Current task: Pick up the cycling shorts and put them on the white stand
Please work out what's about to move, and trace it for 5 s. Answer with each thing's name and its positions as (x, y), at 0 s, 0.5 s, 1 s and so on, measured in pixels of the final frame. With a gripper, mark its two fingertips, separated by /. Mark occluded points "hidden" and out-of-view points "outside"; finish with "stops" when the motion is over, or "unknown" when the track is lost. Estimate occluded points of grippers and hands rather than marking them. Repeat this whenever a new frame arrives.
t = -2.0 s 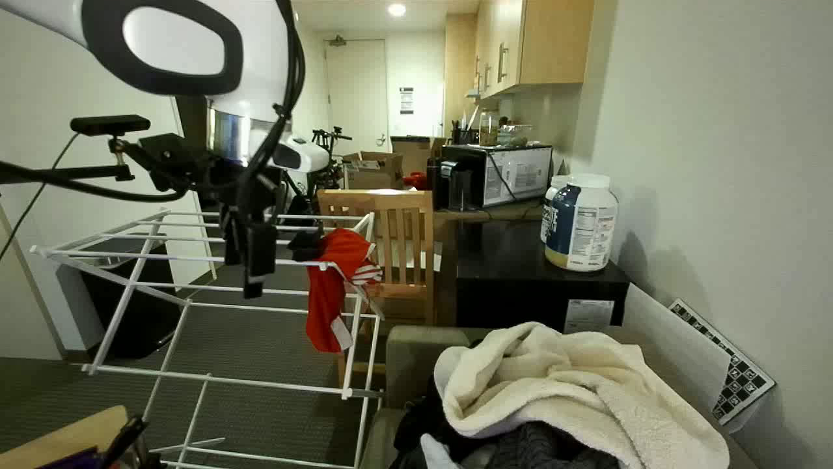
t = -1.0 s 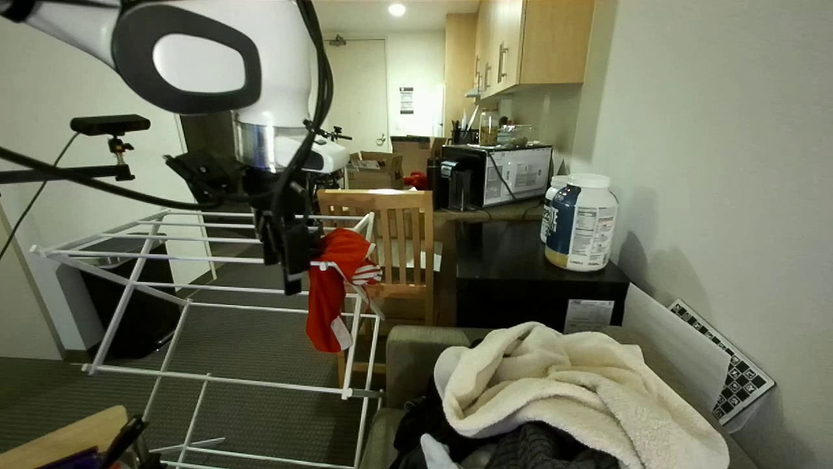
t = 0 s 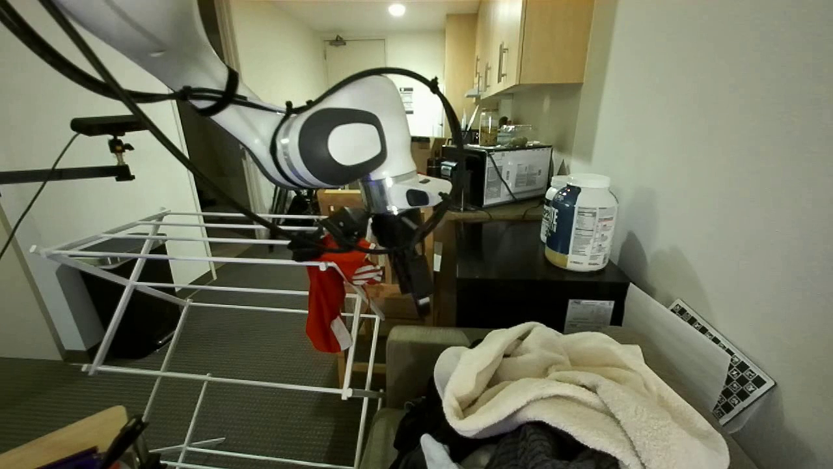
gripper: (424, 315)/(407, 294) (488, 340)/(472, 318) (539, 369)/(520, 343) (575, 405)/(555, 373) (640, 452)/(614, 409) outside/(641, 459) outside outside outside outside outside

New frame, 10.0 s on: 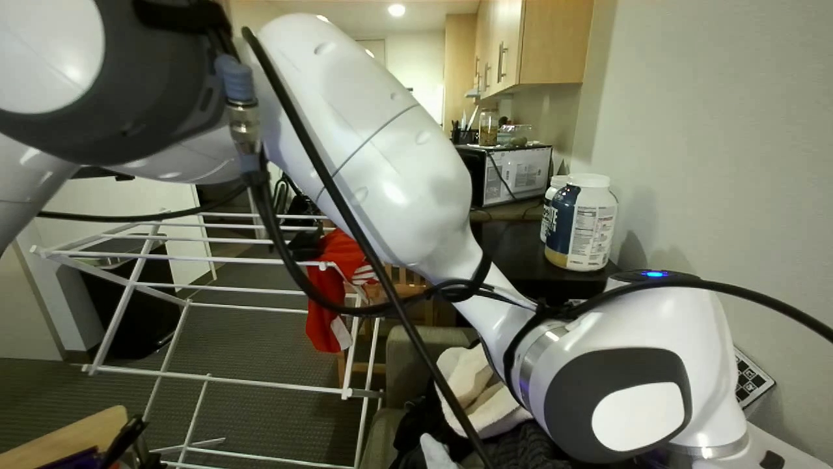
grey cycling shorts with green seams: hidden hidden hidden (666, 444) (618, 410) (573, 376) (476, 332) (431, 307) (403, 288) (367, 261) (340, 227)
gripper: outside outside outside (652, 345)/(651, 344) (558, 244)/(557, 243) (470, 183)/(469, 183) (419, 152)/(419, 152) (394, 143)/(393, 143) (372, 137)/(371, 137) (337, 119)/(336, 118) (285, 100)/(284, 99)

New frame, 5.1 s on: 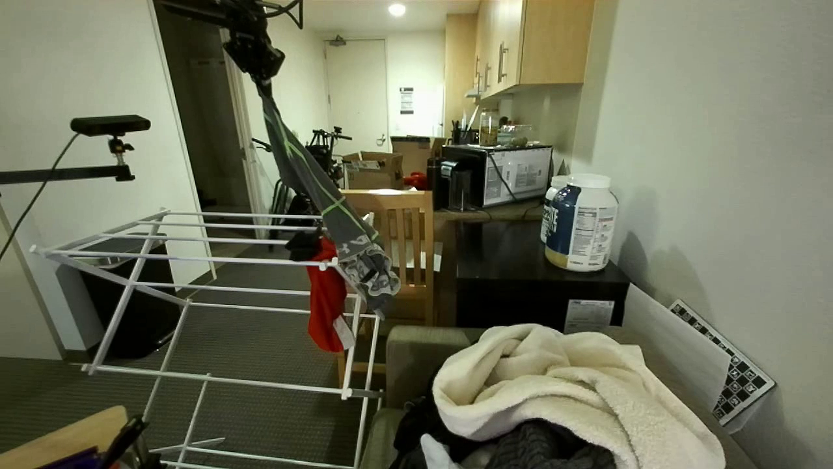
grey cycling shorts with green seams: (333, 218) (294, 207) (284, 223) (293, 262) stops
gripper: (266, 96)/(266, 96) (193, 93)/(193, 93) (180, 108)/(168, 104) (214, 131)/(183, 120) (264, 157)/(230, 142) (300, 178)/(271, 164) (316, 214)/(291, 198) (304, 249)/(282, 229) (306, 261)/(288, 236) (325, 271)/(310, 244) (313, 268)/(301, 240)

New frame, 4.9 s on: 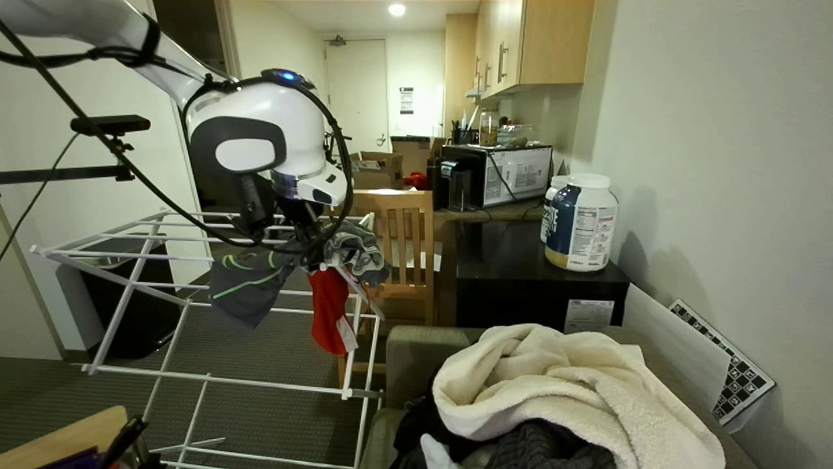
grey cycling shorts with green seams: (290, 266) (290, 266) (294, 266) (294, 263) (306, 247) (309, 225) (311, 202) (313, 188) (314, 183) (316, 177) (324, 181)
gripper: (313, 269)/(302, 240) (313, 262)/(306, 246) (311, 257)/(310, 254) (310, 251)/(309, 250) (309, 202)/(308, 200) (301, 166)/(299, 165) (296, 134)/(295, 133) (298, 122)/(297, 121) (302, 118)/(300, 117) (309, 112)/(307, 111) (325, 123)/(324, 122)

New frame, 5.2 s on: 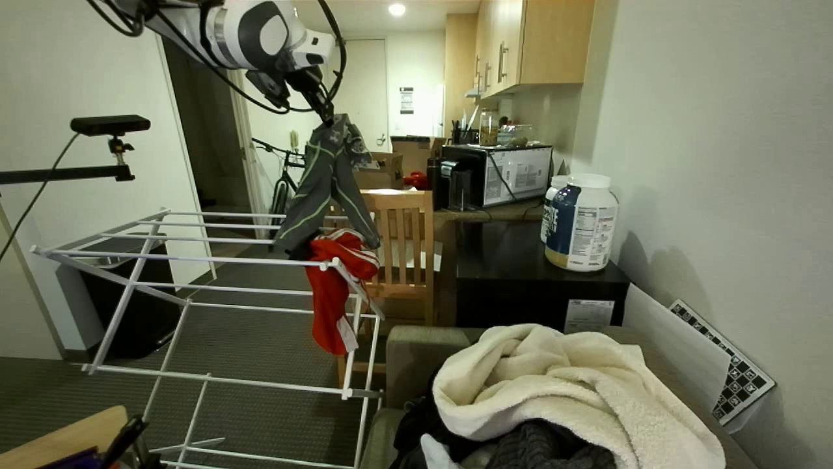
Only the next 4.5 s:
grey cycling shorts with green seams: (328, 184) (329, 184) (330, 182) (342, 219) (346, 235) stops
gripper: (330, 125)/(329, 124) (332, 125)/(331, 124) (331, 123)/(330, 122) (335, 123)/(332, 120) (343, 126)/(332, 114) (346, 131)/(330, 114) (360, 162)/(344, 148) (370, 181)/(355, 166) (342, 220)/(321, 205) (329, 234)/(295, 221)

